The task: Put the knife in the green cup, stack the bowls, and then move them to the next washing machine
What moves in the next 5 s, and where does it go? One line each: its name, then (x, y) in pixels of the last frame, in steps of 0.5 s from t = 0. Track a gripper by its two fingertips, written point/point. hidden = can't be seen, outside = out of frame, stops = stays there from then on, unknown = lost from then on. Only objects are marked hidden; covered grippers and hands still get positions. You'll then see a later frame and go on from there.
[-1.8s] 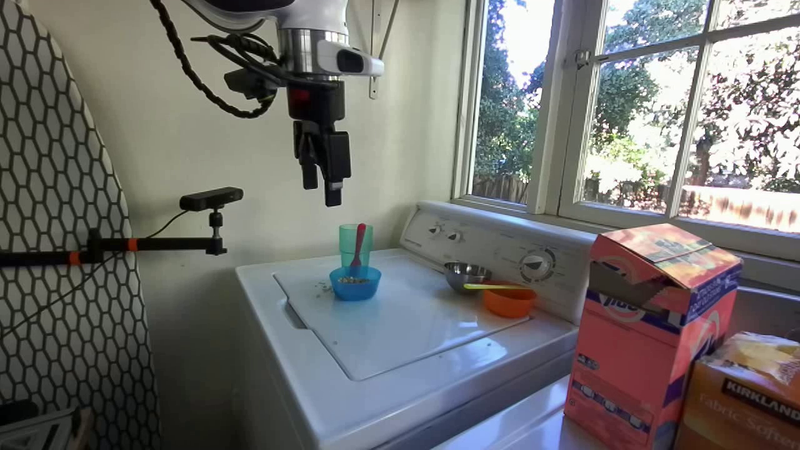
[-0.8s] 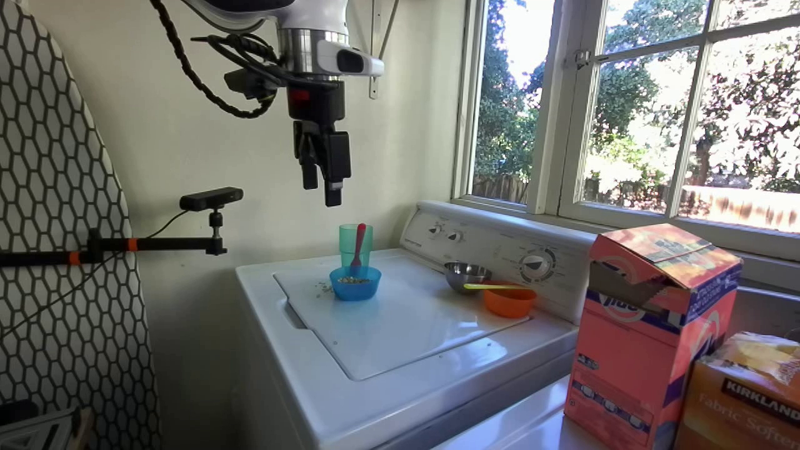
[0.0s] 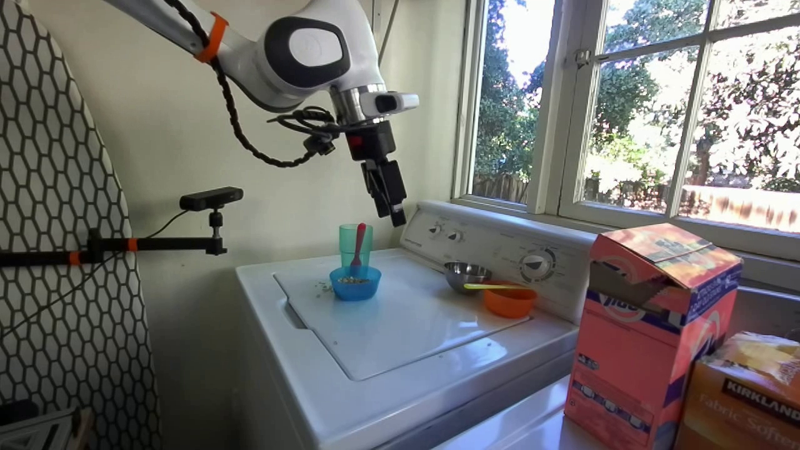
gripper: (400, 225)/(385, 217) (427, 261)/(416, 250) (433, 255)/(417, 245) (461, 274)/(434, 262) (464, 285)/(450, 273) (466, 288)/(462, 276) (473, 290)/(467, 277) (481, 289)/(471, 274) (487, 293)/(476, 276) (486, 298)/(474, 281) (481, 301)/(472, 288)

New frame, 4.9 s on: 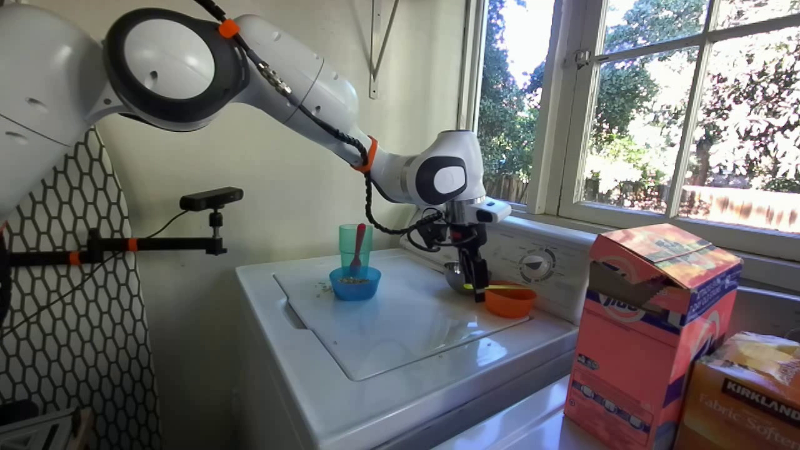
yellow plastic knife: (496, 288) (498, 288) (498, 280) (488, 252) (442, 228) (415, 214) (381, 199) (344, 176) (331, 189) (335, 206) (341, 222)
gripper: (481, 301)/(471, 287) (480, 296)/(476, 291) (479, 288)/(476, 283) (464, 254)/(461, 251) (412, 223)/(410, 219) (406, 216)/(403, 212) (361, 194)/(359, 190) (328, 166)/(327, 160) (317, 180)/(317, 174) (318, 200)/(318, 194) (326, 211)/(327, 205)

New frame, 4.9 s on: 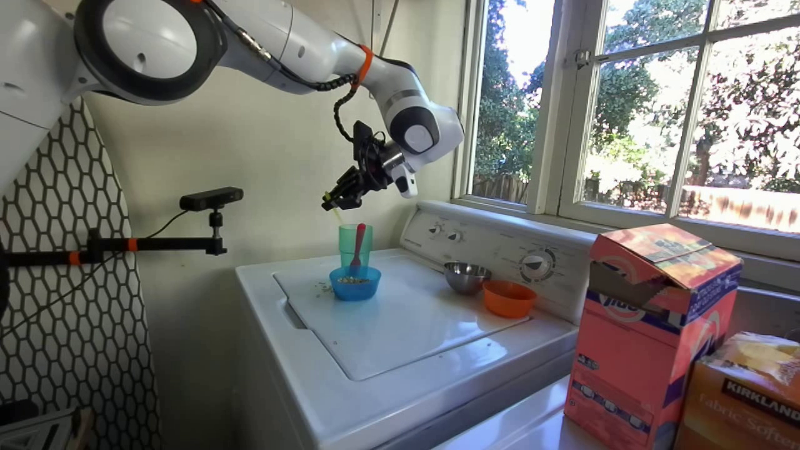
yellow plastic knife: (340, 219) (349, 243) stops
gripper: (325, 210)/(325, 204) (334, 217)/(337, 208) (351, 212)/(352, 192) (376, 207)/(365, 192) (379, 208)/(368, 193) (418, 248)/(411, 228) (454, 269)/(451, 248) (481, 270)/(484, 249) (489, 281)/(488, 259) (521, 304)/(517, 279) (523, 307)/(516, 283)

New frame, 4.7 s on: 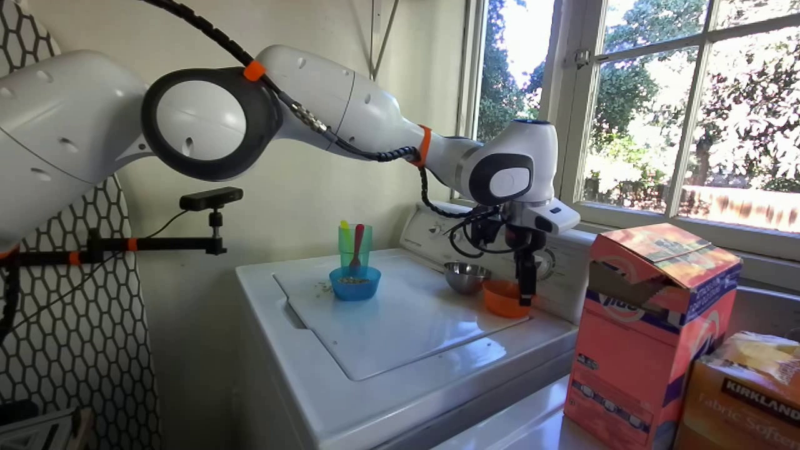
orange plastic bowl: (509, 300) (509, 300) (509, 300) (518, 291) (527, 282) (504, 263) (477, 238) (468, 240) (468, 247) (471, 259) (474, 260)
gripper: (526, 305)/(521, 281) (518, 312)/(512, 289) (514, 322)/(510, 306) (514, 313)/(513, 311) (530, 299)/(530, 298) (515, 287)/(514, 286) (484, 249)/(483, 248) (475, 252)/(475, 251) (474, 260)/(474, 259) (479, 270)/(478, 269) (490, 270)/(490, 269)

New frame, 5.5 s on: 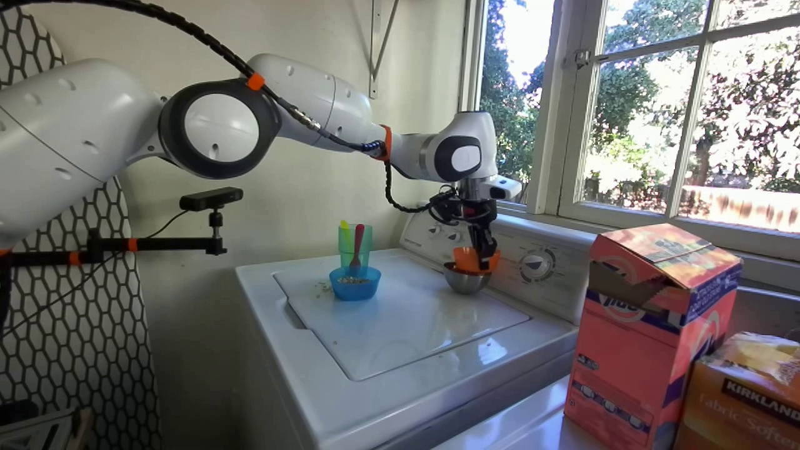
orange plastic bowl: (476, 261) (471, 262) (468, 269) (468, 273) (468, 273) (465, 273) (464, 270) (463, 258) (459, 250) (454, 246) (438, 258)
steel bowl: (468, 278) (468, 278) (468, 278) (468, 278) (468, 278) (465, 278) (463, 275) (462, 263) (458, 255) (454, 251) (437, 264)
gripper: (486, 270)/(485, 269) (480, 271)/(479, 270) (482, 274)/(477, 267) (485, 274)/(473, 260) (474, 286)/(468, 271) (468, 289)/(467, 282) (467, 283)/(467, 282) (467, 271)/(467, 269) (465, 260)/(464, 259) (461, 261)/(461, 260) (445, 272)/(444, 271)

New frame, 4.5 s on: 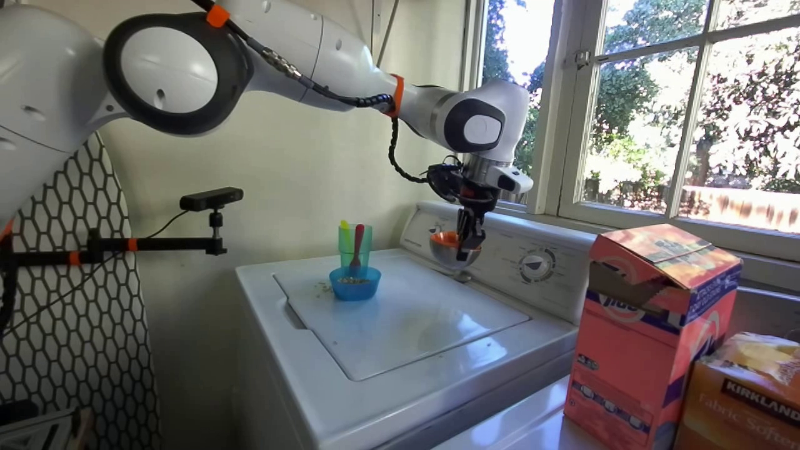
orange plastic bowl: (455, 245) (438, 257) (431, 282) (446, 315) (475, 330) (513, 363) (545, 391) hidden hidden hidden (585, 441)
steel bowl: (455, 250) (437, 262) (430, 288) (446, 321) (474, 337) (510, 372) (541, 401) hidden hidden hidden hidden
gripper: (462, 261)/(461, 259) (447, 272)/(446, 270) (424, 288)/(423, 287) (447, 336)/(447, 334) (470, 352)/(471, 349) (504, 397)/(506, 394) (522, 425)/(525, 422) outside outside outside/(617, 449) (585, 402)/(616, 365)

